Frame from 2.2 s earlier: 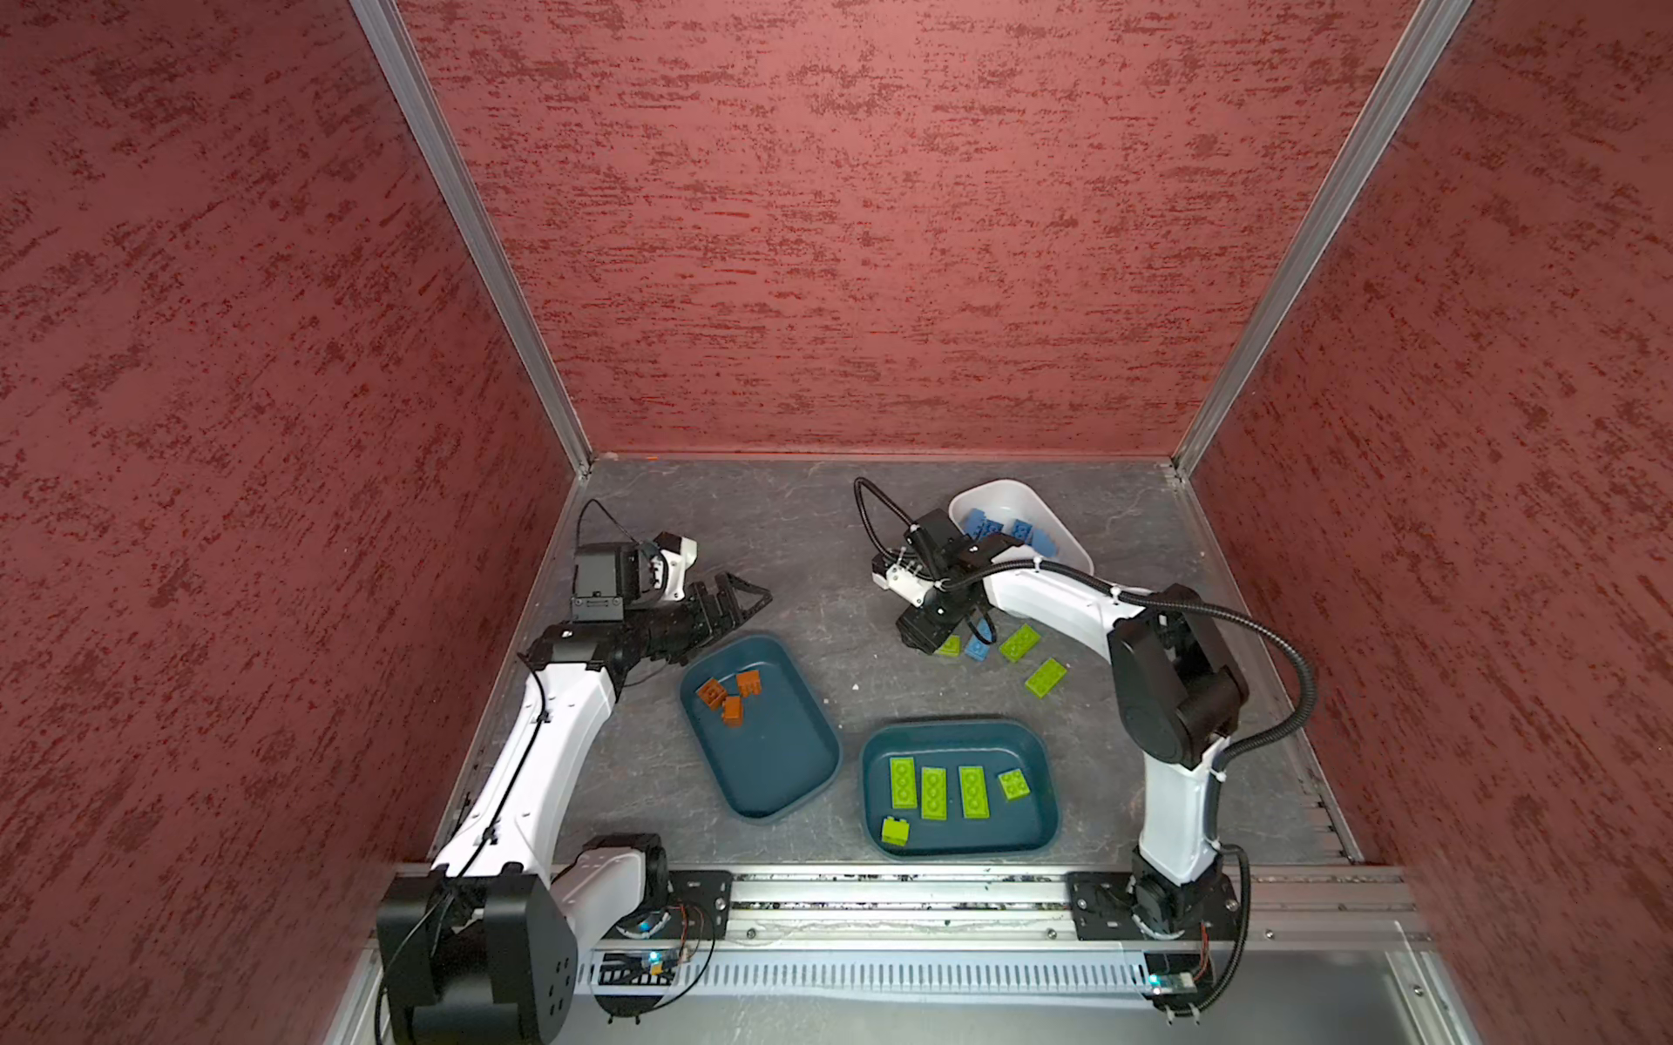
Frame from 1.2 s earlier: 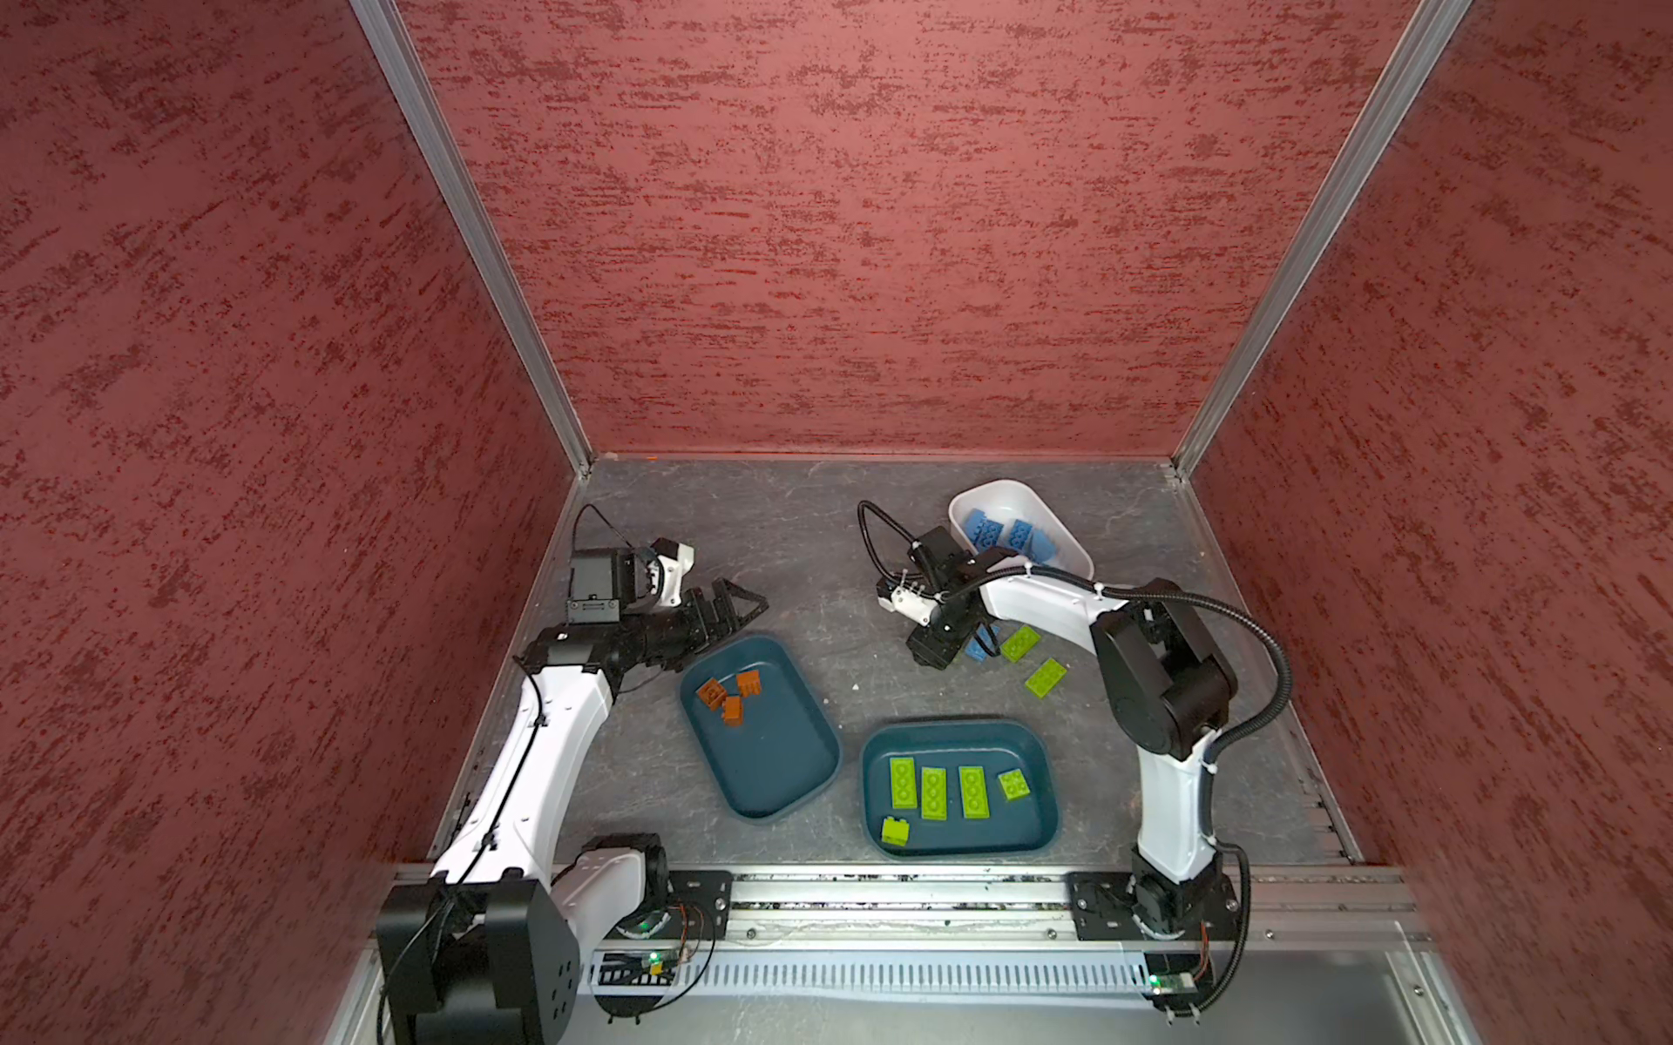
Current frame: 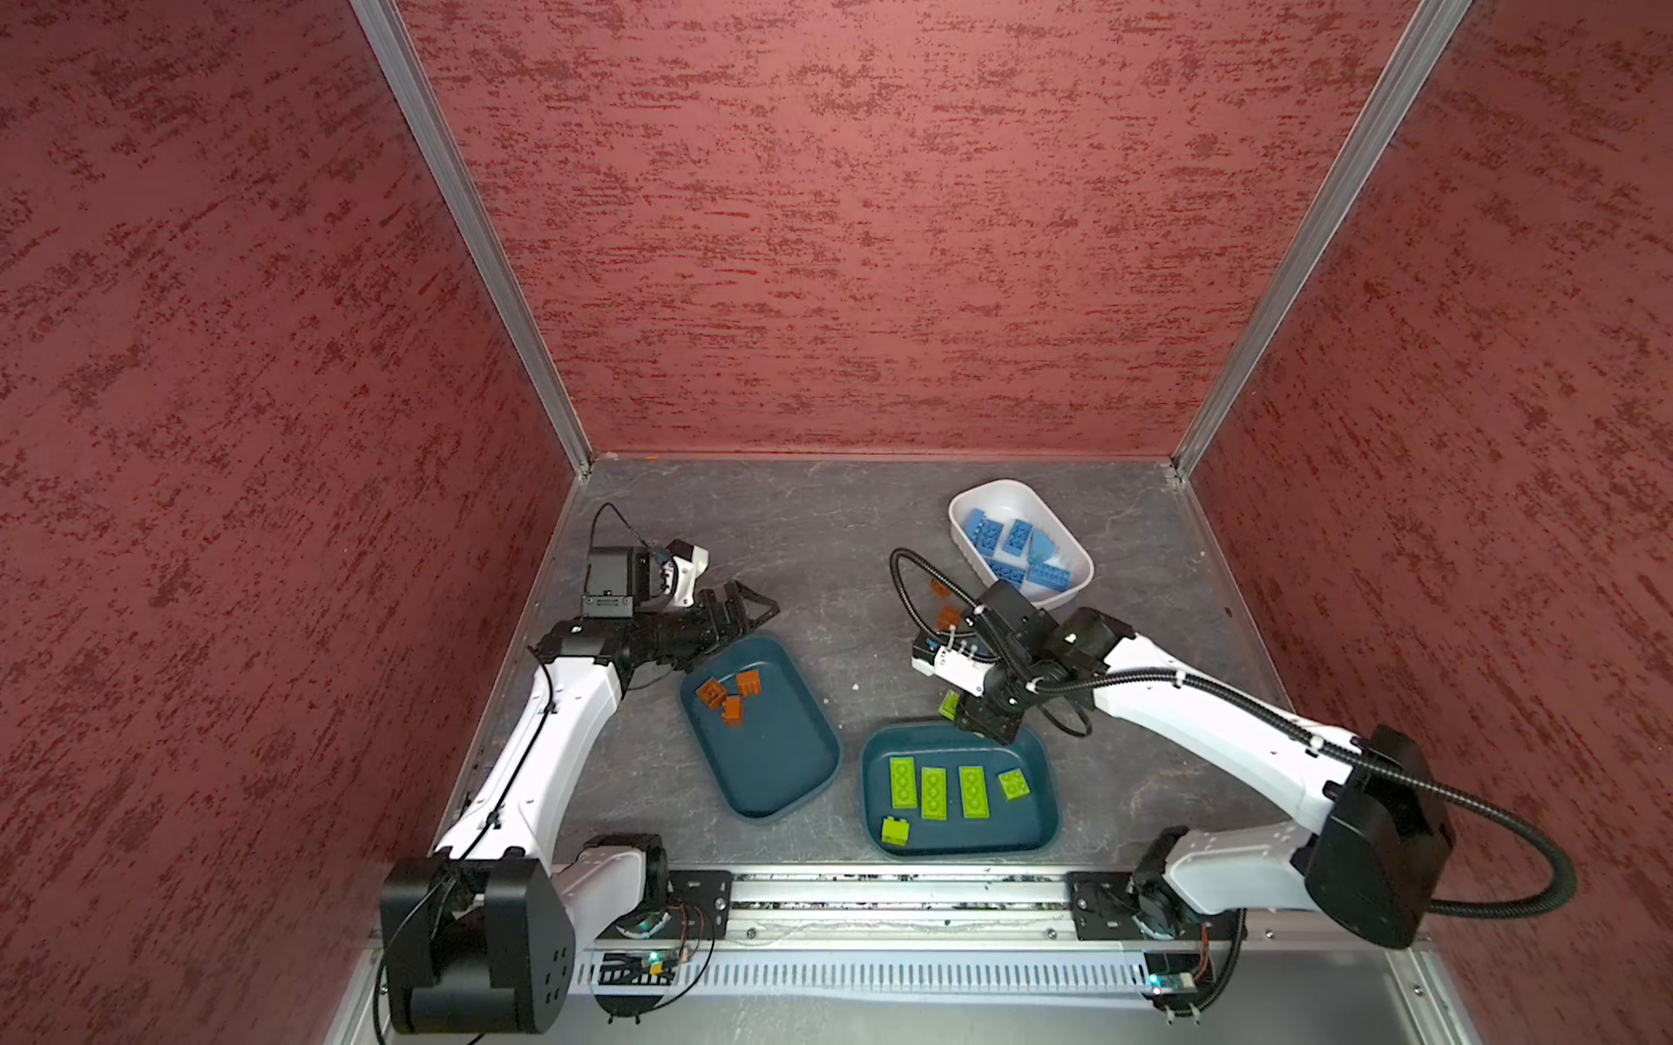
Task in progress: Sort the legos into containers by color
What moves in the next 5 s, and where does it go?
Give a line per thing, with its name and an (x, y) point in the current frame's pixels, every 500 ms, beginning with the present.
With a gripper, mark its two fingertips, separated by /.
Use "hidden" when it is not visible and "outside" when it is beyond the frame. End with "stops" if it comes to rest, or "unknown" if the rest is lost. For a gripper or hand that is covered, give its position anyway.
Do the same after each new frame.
green lego brick: (962, 708) (975, 739) (983, 757) stops
orange lego brick: (949, 619) (949, 619) (949, 619) hidden hidden hidden hidden (800, 682) (771, 715) stops
robot's left gripper: (737, 637)/(777, 609) (738, 642)/(779, 614) (739, 641)/(780, 613) (737, 644)/(778, 617) (737, 644)/(778, 617) (737, 646)/(778, 619) (741, 642)/(780, 615) (726, 637)/(765, 605) (694, 640)/(733, 602) stops
robot's right gripper: (960, 726)/(968, 708) (990, 752)/(996, 730) (971, 705)/(989, 669) (939, 632)/(970, 606) (939, 630)/(962, 600) (941, 625)/(954, 607) (938, 595)/(950, 582) (817, 673)/(824, 657) (756, 709)/(767, 688) (793, 640)/(816, 611) (919, 597)/(956, 582)

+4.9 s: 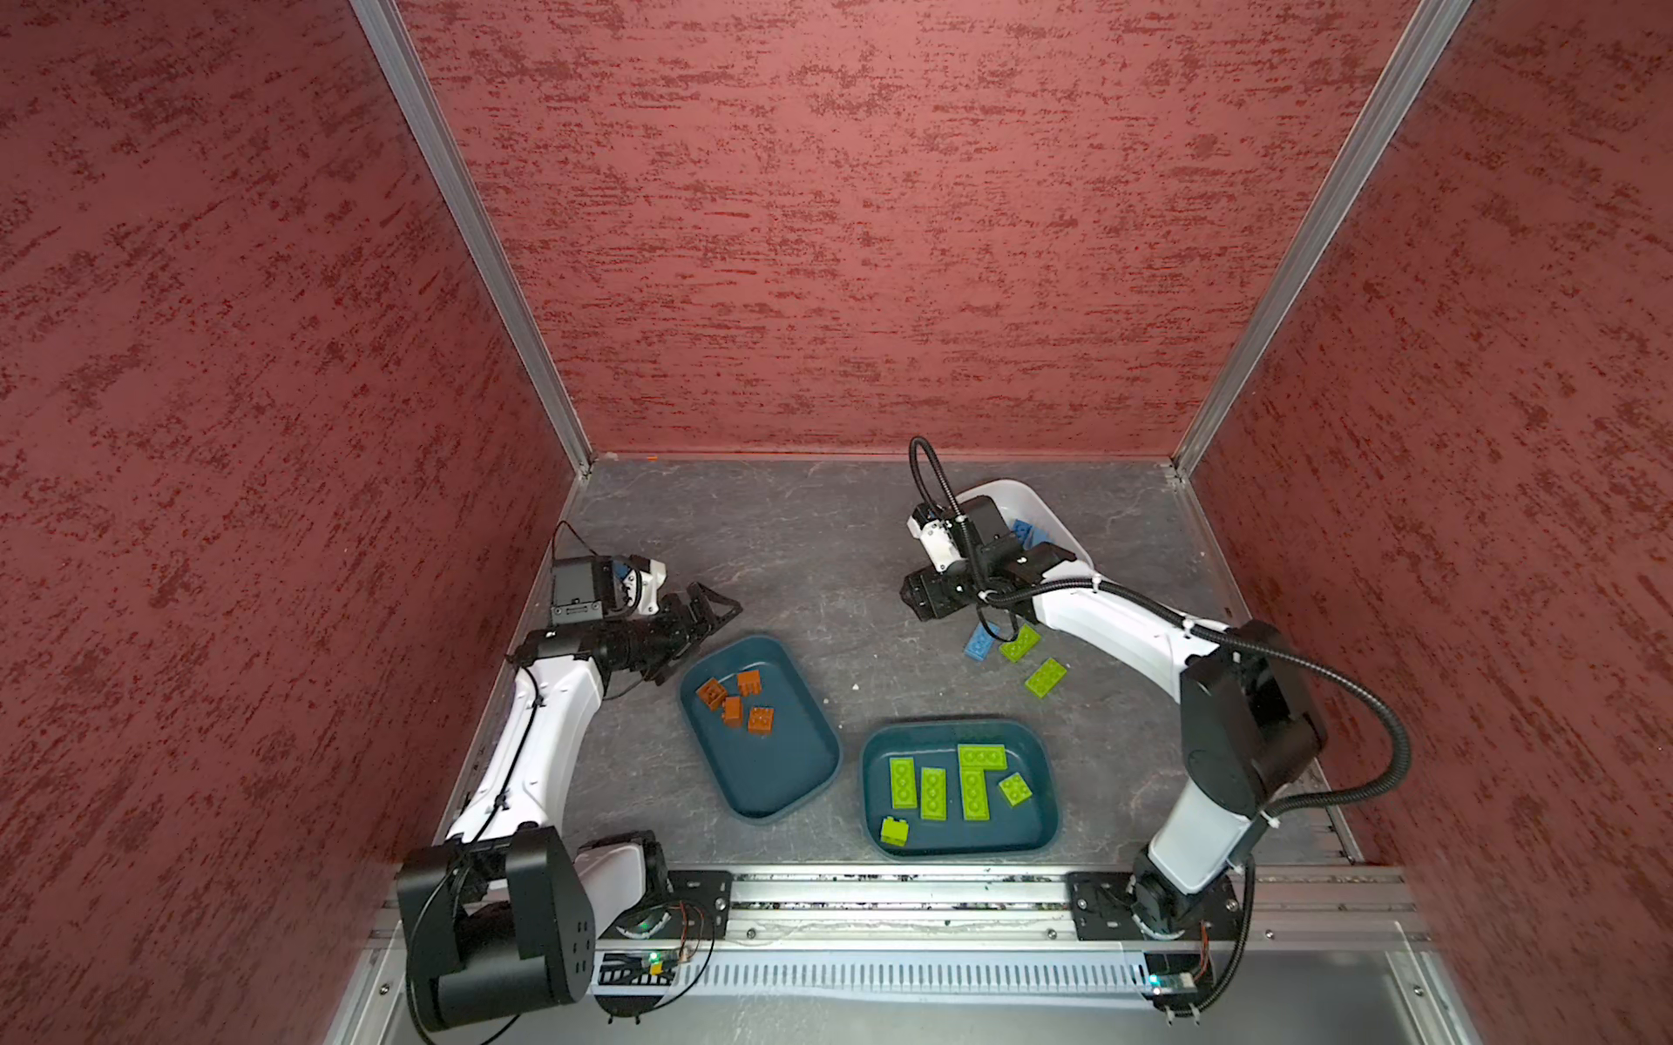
robot's right gripper: (905, 595)/(942, 578) (929, 583)/(962, 570) (934, 585)/(953, 577) (922, 586)/(933, 581) (777, 667)/(785, 657) (770, 669)/(792, 645) (886, 625)/(933, 613) (950, 639)/(1000, 654) (955, 645)/(993, 658) (963, 630)/(988, 637) (968, 590)/(988, 594)

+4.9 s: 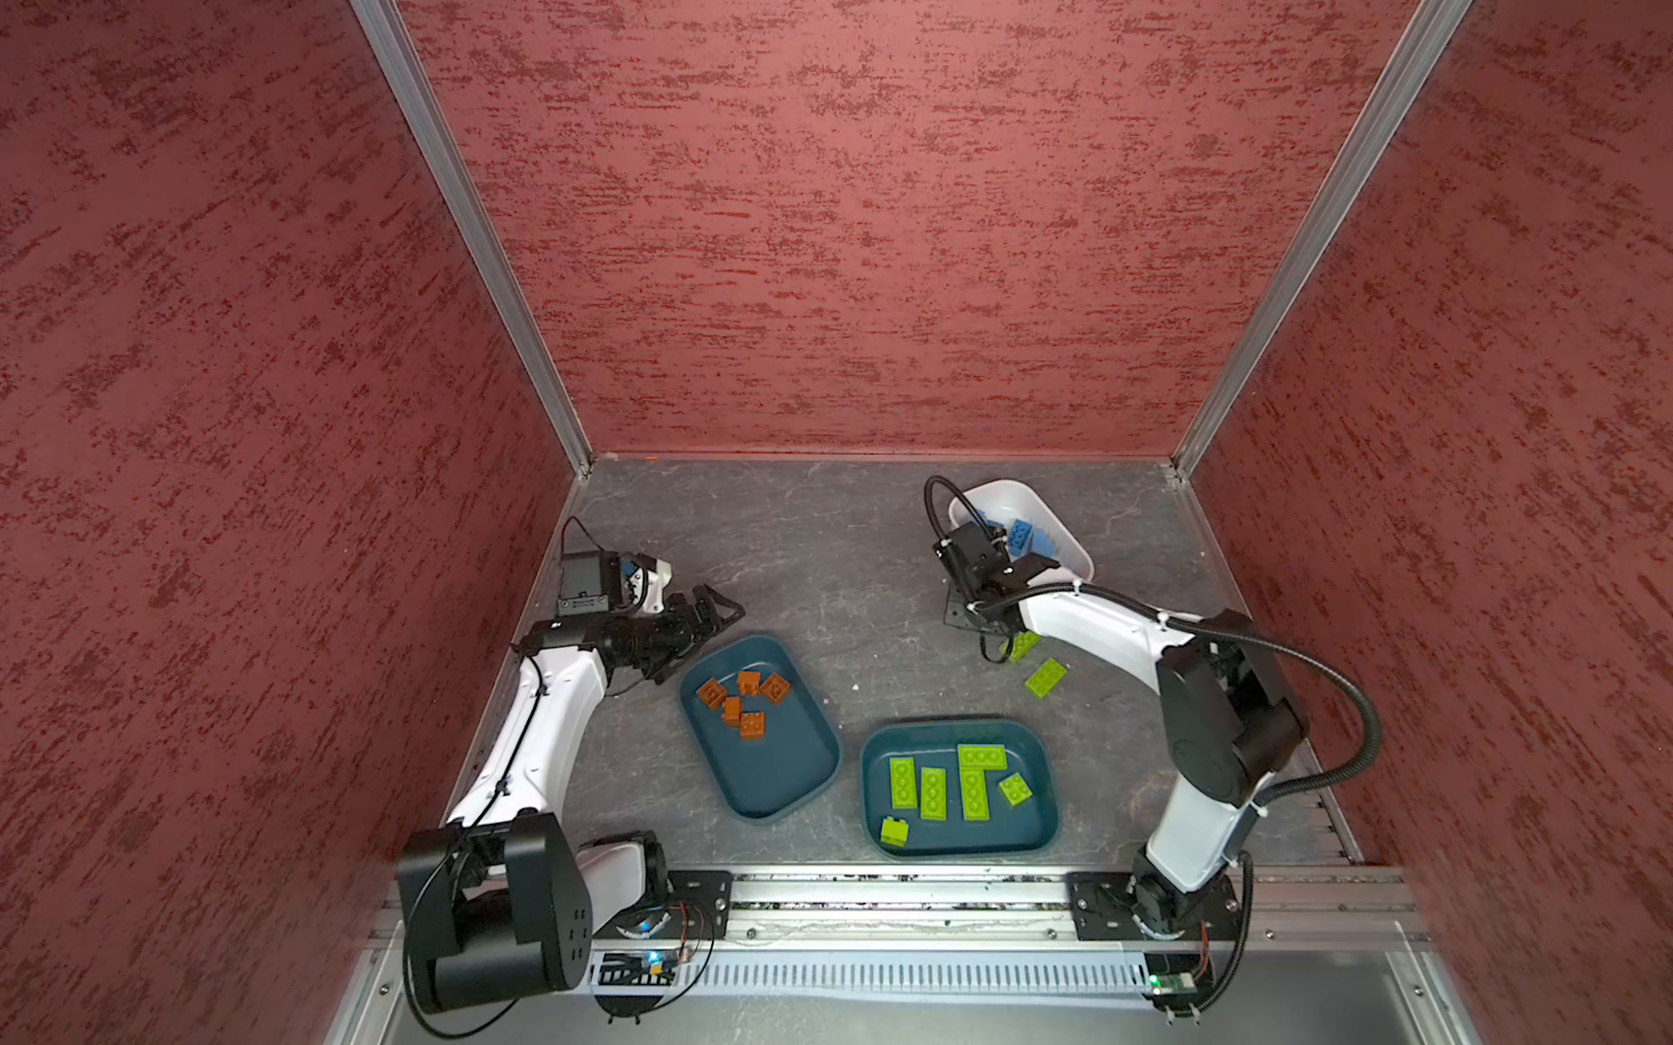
green lego brick: (1020, 643) (1020, 643) (1020, 643) (1020, 643) hidden hidden hidden hidden hidden (957, 826) (957, 826)
robot's left gripper: (703, 649)/(743, 612) (734, 642)/(773, 608) (735, 636)/(774, 602) (736, 634)/(776, 600) (736, 636)/(778, 604) (736, 639)/(778, 607) (736, 639)/(778, 608) (736, 639)/(778, 608) (752, 638)/(792, 607) stops
robot's right gripper: (969, 608)/(988, 612) (1020, 536)/(1039, 541) (996, 542)/(1035, 549) (1009, 609)/(1049, 624) (995, 637)/(1034, 657) (1007, 632)/(1038, 648) (1018, 641)/(1036, 649) (1024, 611)/(1043, 618) (946, 717)/(966, 716) (937, 786)/(974, 781) (1021, 666)/(1068, 687)

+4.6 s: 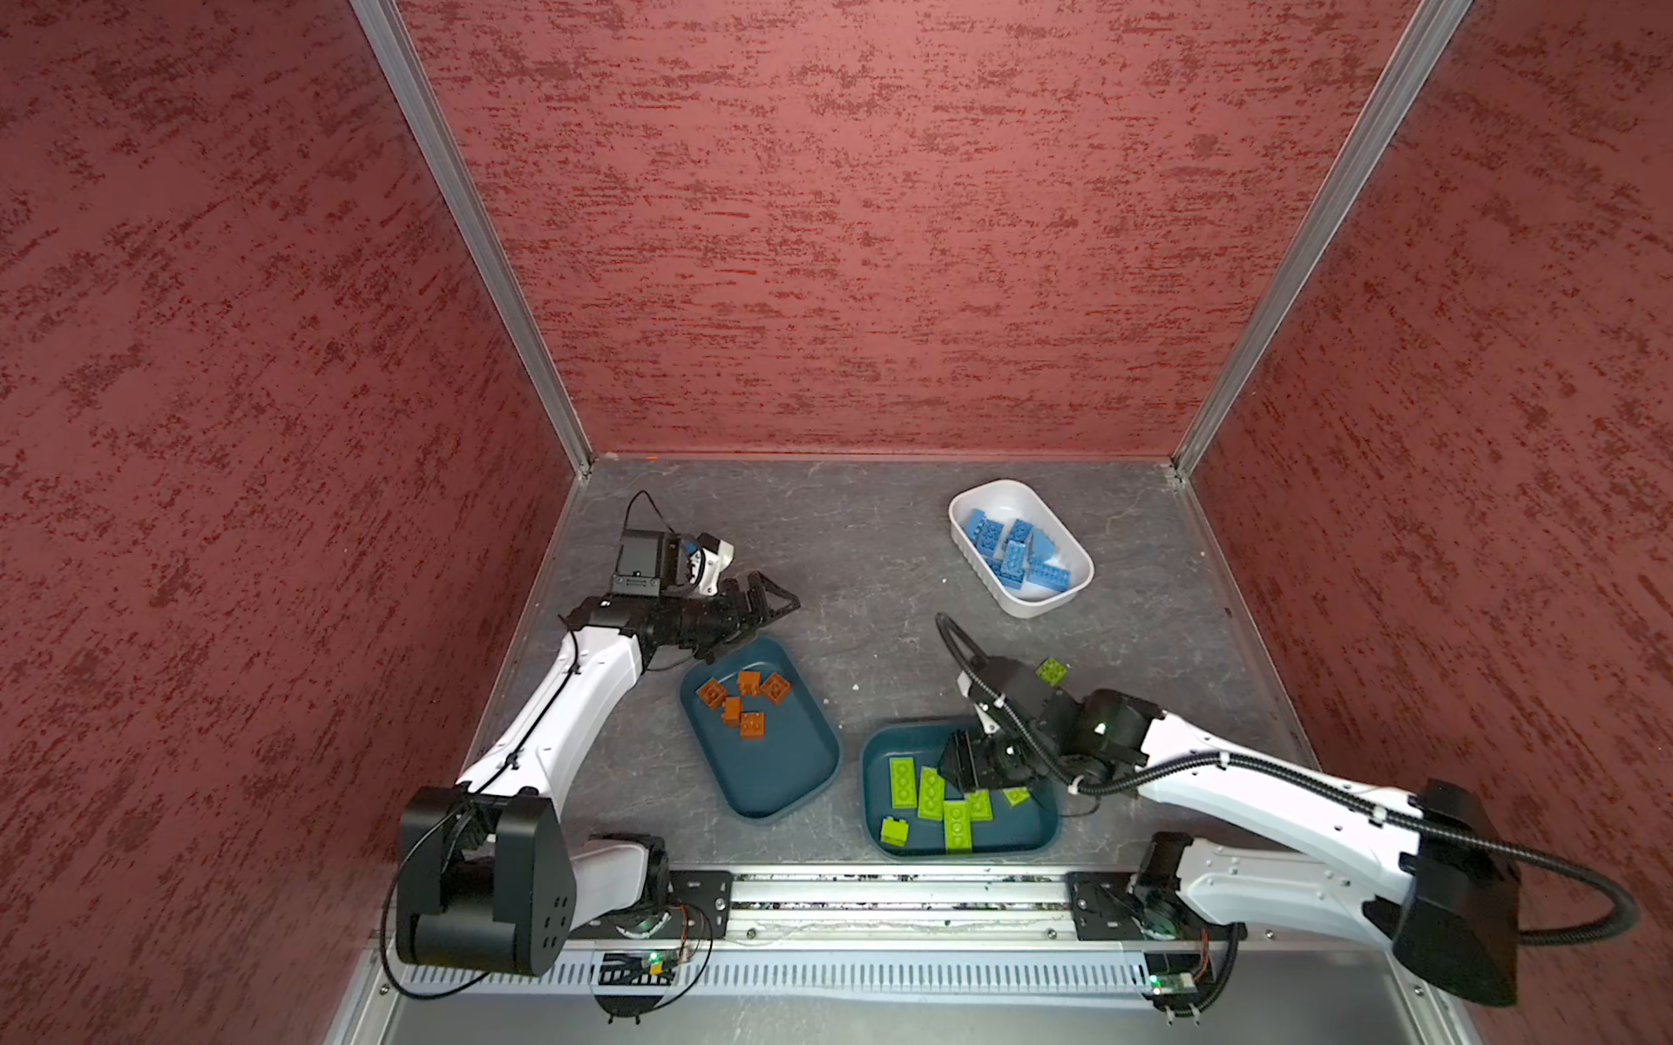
green lego brick: (1046, 677) (1048, 680) (1051, 684) (1052, 686) (1019, 717) (983, 779) stops
robot's left gripper: (758, 633)/(798, 604) (756, 635)/(796, 605) (751, 637)/(792, 607) (751, 637)/(791, 607) (762, 634)/(802, 606) (761, 633)/(801, 606) (674, 610)/(734, 594) (649, 619)/(711, 610) (656, 579)/(715, 577) stops
robot's right gripper: (940, 768)/(980, 765) (1028, 664)/(1075, 687) (1030, 675)/(1067, 693) (1048, 675)/(1067, 683) (999, 684)/(1019, 688) (967, 741)/(1020, 741) (1062, 611)/(1126, 628) (1095, 600)/(1157, 618) (1088, 586)/(1150, 596) stops

